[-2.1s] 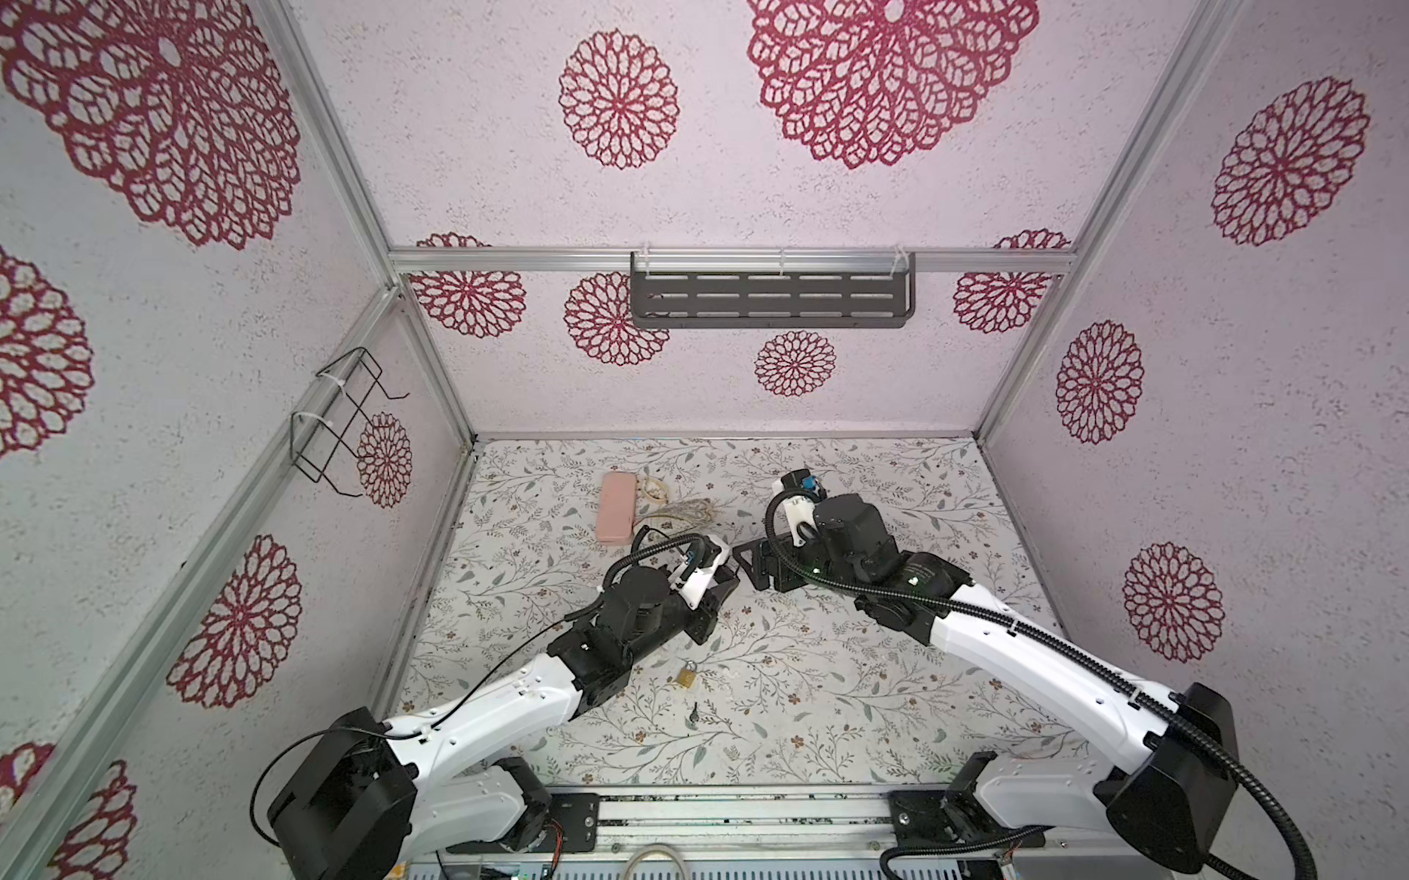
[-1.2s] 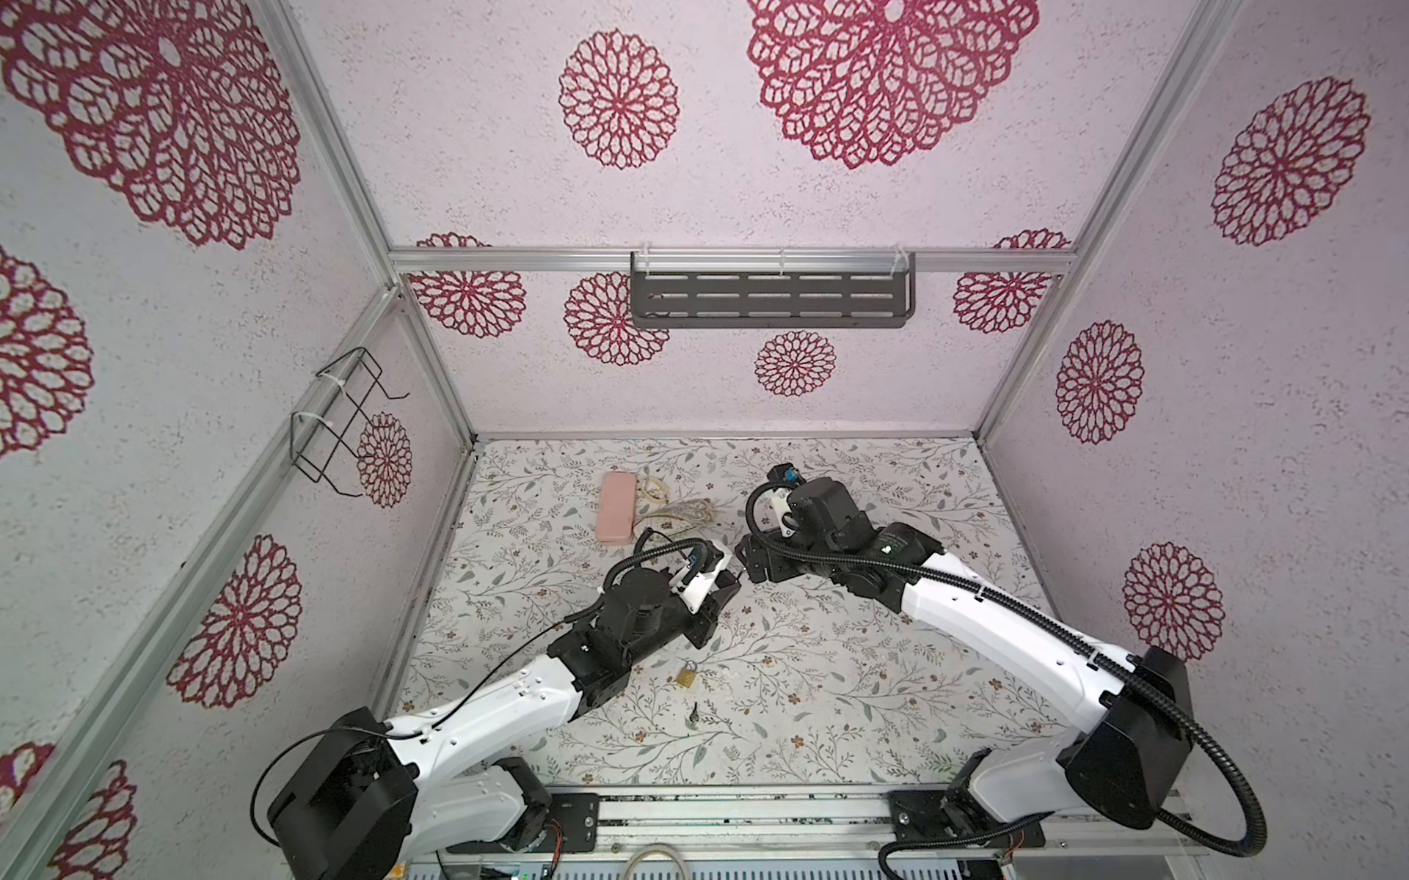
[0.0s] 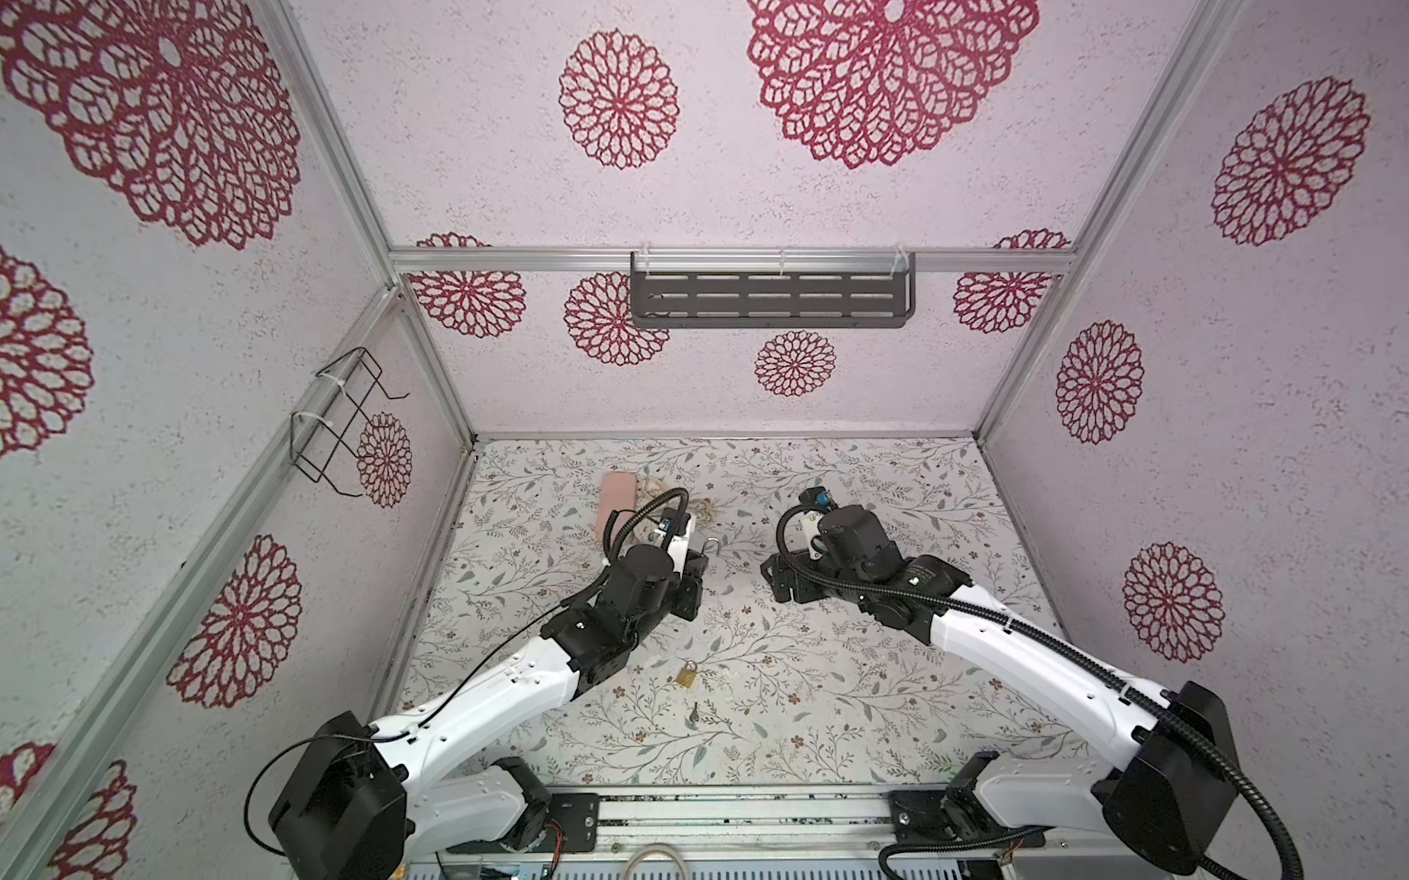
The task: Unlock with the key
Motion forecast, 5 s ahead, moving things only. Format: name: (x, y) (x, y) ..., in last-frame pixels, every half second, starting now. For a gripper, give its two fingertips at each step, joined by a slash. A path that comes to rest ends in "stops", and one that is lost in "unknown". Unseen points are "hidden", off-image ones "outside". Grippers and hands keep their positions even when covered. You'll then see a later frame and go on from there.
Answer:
robot's left gripper: (685, 554)/(704, 561) (653, 602)/(672, 602) (643, 619)/(661, 617) (638, 629)/(656, 627) (635, 631)/(659, 628) (632, 603)/(662, 597) (625, 602)/(655, 592) (612, 612)/(641, 601) (600, 619)/(630, 606) (601, 619)/(630, 606) (614, 613)/(642, 600)
robot's right gripper: (763, 566)/(809, 556) (764, 582)/(808, 574) (760, 589)/(802, 583) (756, 584)/(798, 579) (754, 587)/(795, 582) (732, 605)/(769, 596) (711, 661)/(741, 645) (684, 713)/(709, 694) (675, 717)/(698, 699) (684, 719)/(707, 700) (700, 709)/(723, 691)

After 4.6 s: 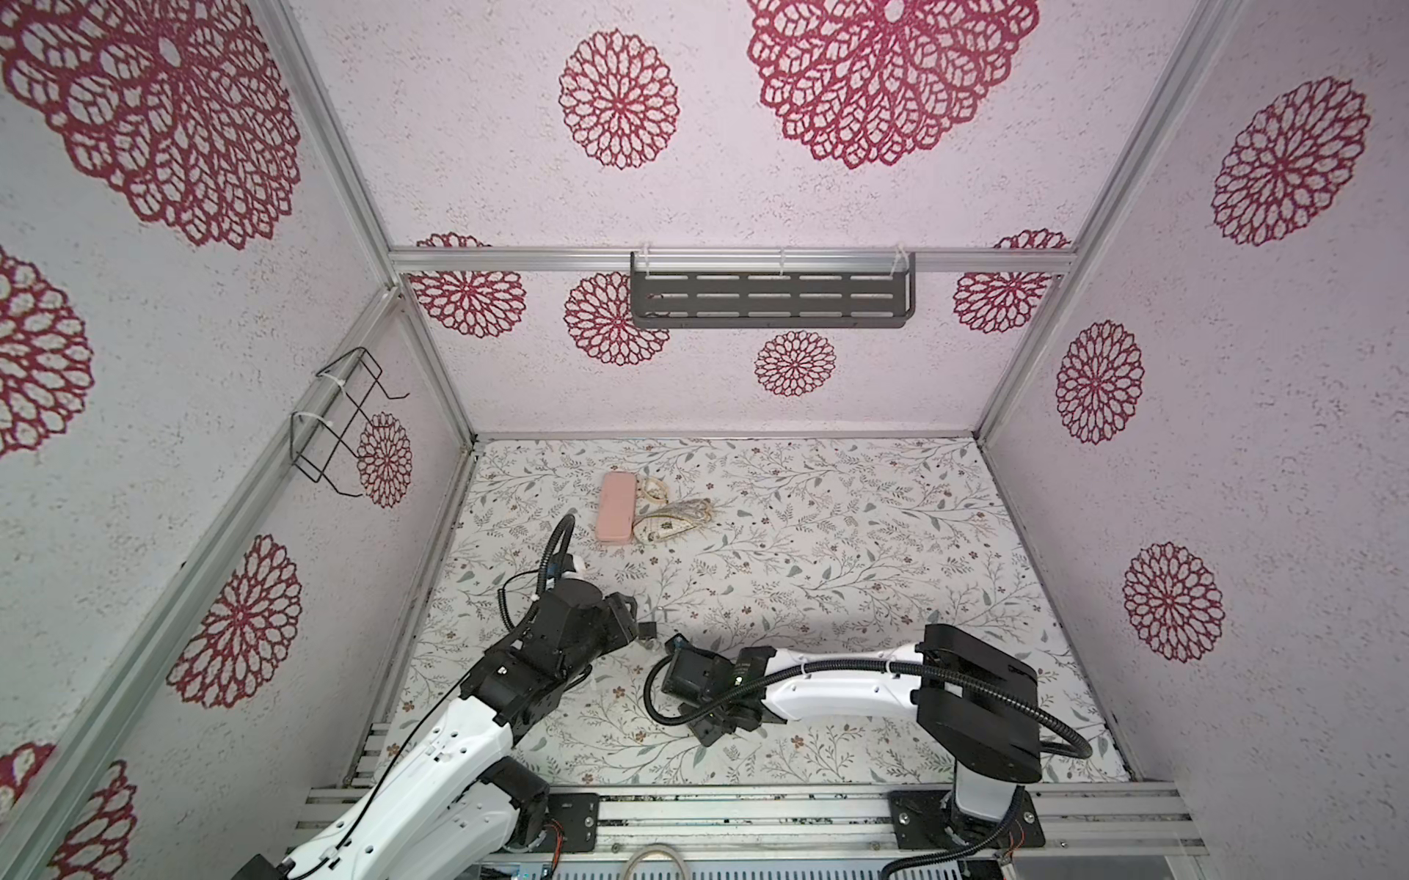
robot's left gripper: (605, 616)/(634, 603) (613, 613)/(641, 600) (612, 611)/(640, 598) (613, 612)/(641, 598) (618, 608)/(645, 595) (625, 609)/(650, 594) (634, 603)/(657, 587) (665, 601)/(686, 588) (699, 591)/(719, 584) (718, 593)/(731, 589) (726, 589)/(727, 588)
robot's right gripper: (689, 718)/(713, 698) (695, 711)/(717, 692) (698, 708)/(713, 696) (698, 708)/(708, 701) (701, 705)/(706, 702) (704, 697)/(704, 697) (711, 675)/(711, 674) (720, 630)/(721, 630) (726, 609)/(727, 609) stops

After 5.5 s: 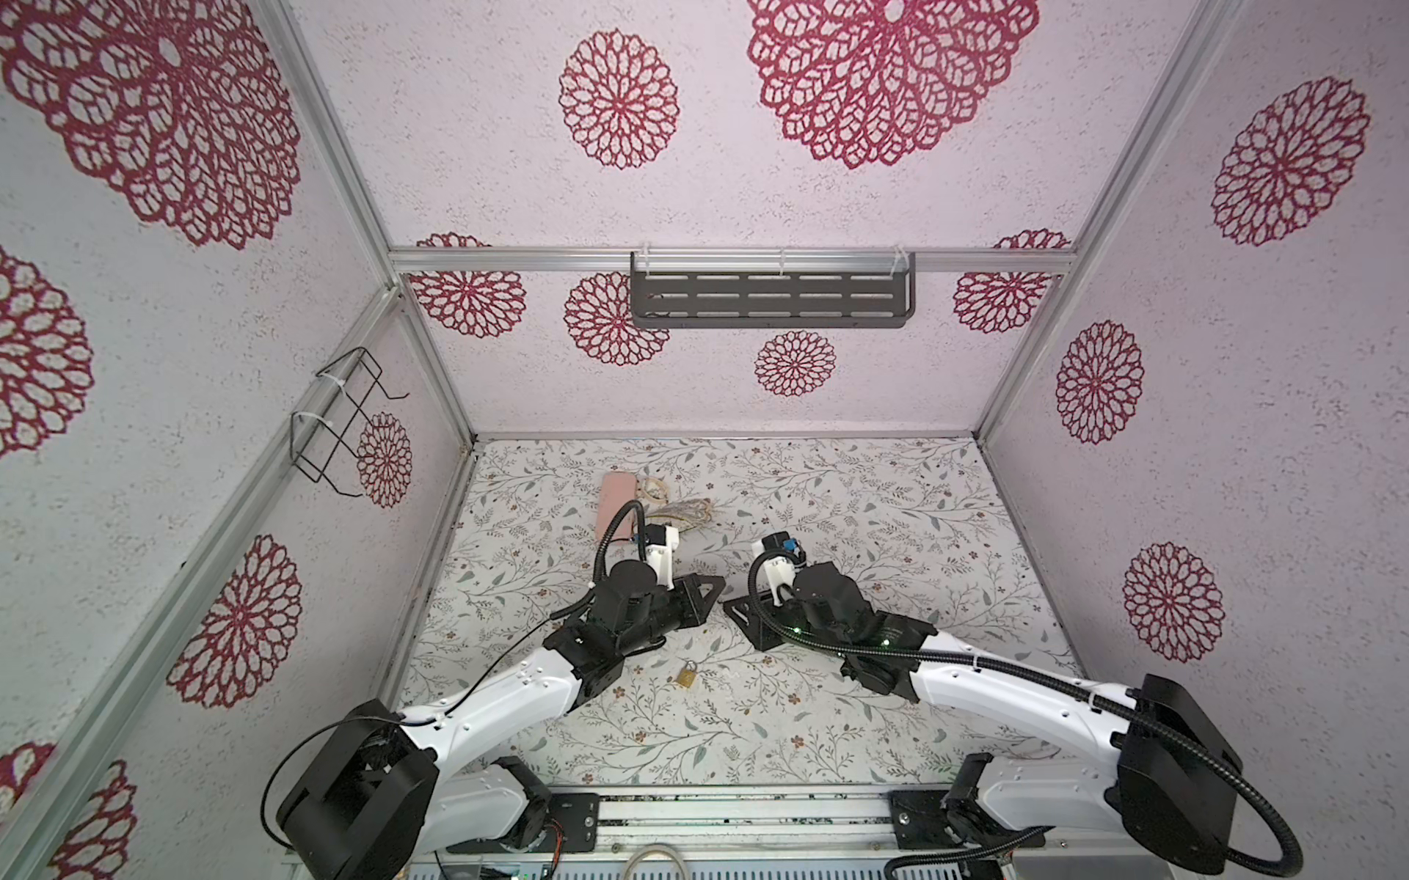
small silver key: (720, 601) (725, 587) (726, 573) (726, 570) (726, 572) (726, 570) (726, 571) (727, 572) (733, 578) (751, 609) (754, 632)
robot's left gripper: (723, 583)/(724, 583) (725, 565)/(726, 566) (735, 558)/(736, 558) (738, 559)/(739, 559) (738, 556)/(739, 557) (739, 555)/(740, 556) (740, 554)/(741, 554) (739, 554)/(747, 560) (713, 552)/(731, 562) (673, 610)/(700, 608) (679, 657)/(707, 660)
robot's right gripper: (723, 603)/(733, 600) (726, 596)/(738, 589) (729, 581)/(735, 574) (730, 574)/(733, 571) (732, 579)/(734, 576) (729, 577)/(730, 575) (731, 575)/(731, 574) (731, 574)/(731, 574) (739, 577)/(739, 577) (759, 613)/(760, 613) (760, 639)/(760, 639)

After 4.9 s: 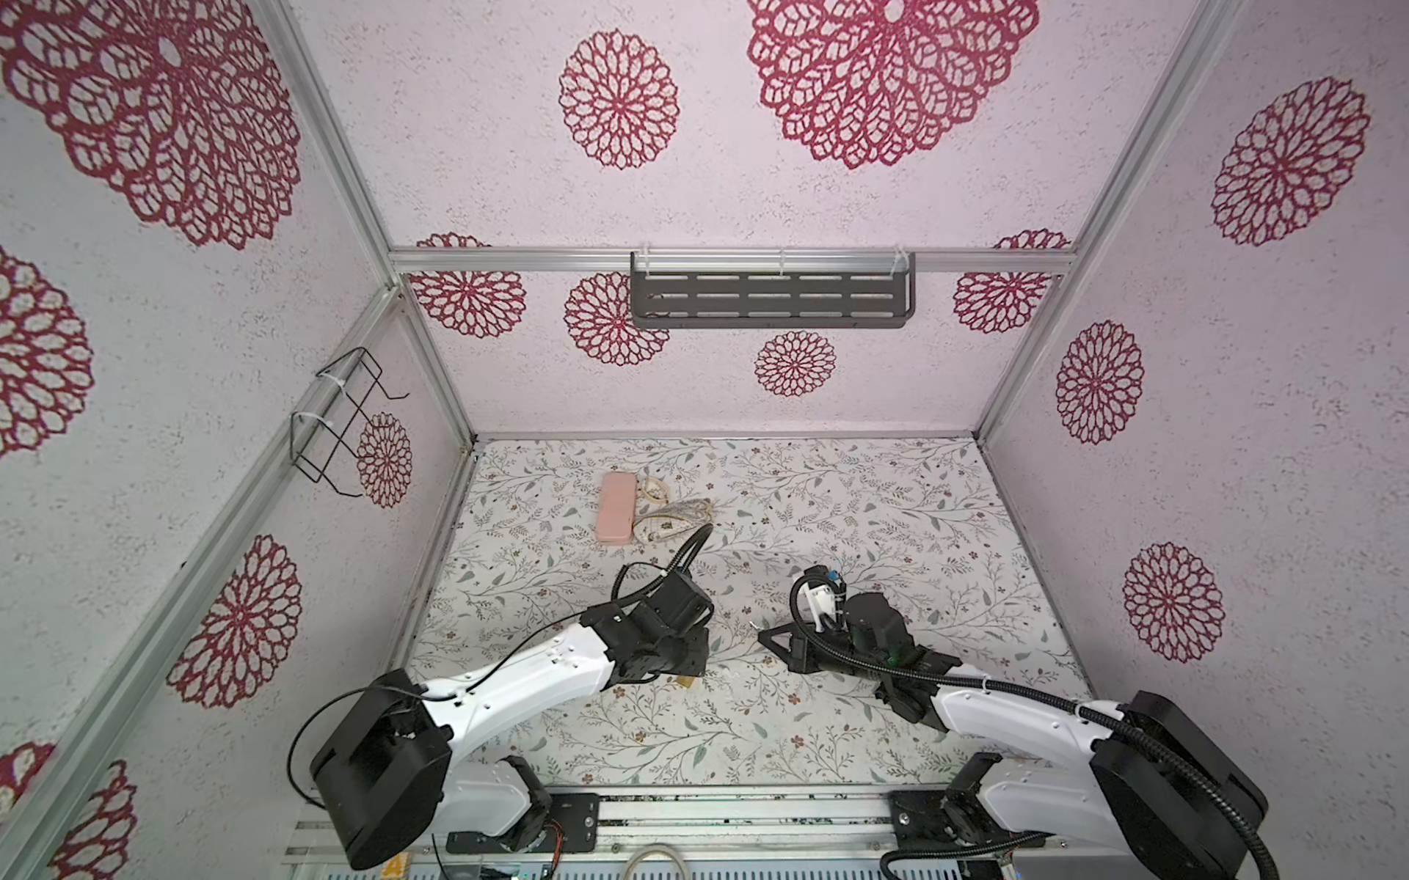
small silver key: (753, 631) (757, 633) (760, 634) (760, 634) (760, 634) (760, 632) (758, 624) (743, 613) (715, 596) stops
robot's left gripper: (679, 651)/(707, 654) (676, 670)/(705, 675) (680, 675)/(706, 680) (678, 680)/(700, 683) (683, 678)/(700, 680) (684, 673)/(699, 675) (706, 609)/(721, 608) (701, 574)/(714, 568) stops
robot's right gripper: (757, 634)/(758, 634) (762, 636)/(763, 636) (765, 636)/(765, 636) (765, 636)/(765, 636) (764, 637)/(765, 637) (765, 638)/(765, 638) (763, 625)/(764, 625) (744, 620)/(745, 620) (716, 598)/(717, 598) stops

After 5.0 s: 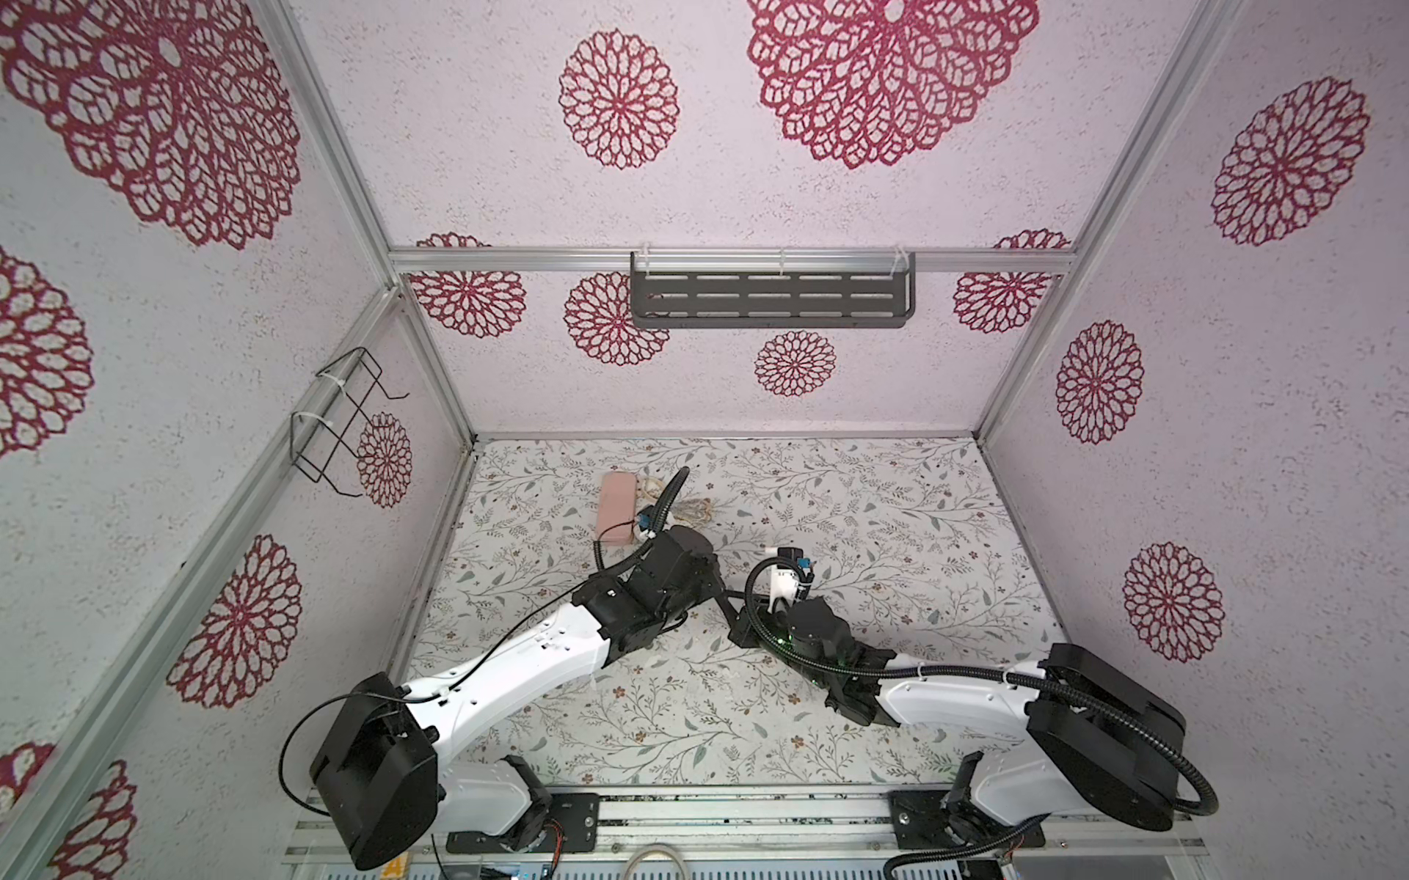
small silver key: (713, 590) (713, 588) (713, 587) (711, 586) (700, 579) (696, 579) (700, 576) (696, 575) stops
robot's left gripper: (704, 572)/(717, 565) (705, 572)/(718, 566) (702, 573)/(716, 568) (700, 571)/(714, 565) (689, 570)/(700, 561) (689, 570)/(699, 560) (688, 570)/(700, 561) (686, 567)/(696, 557) (676, 569)/(684, 558) stops

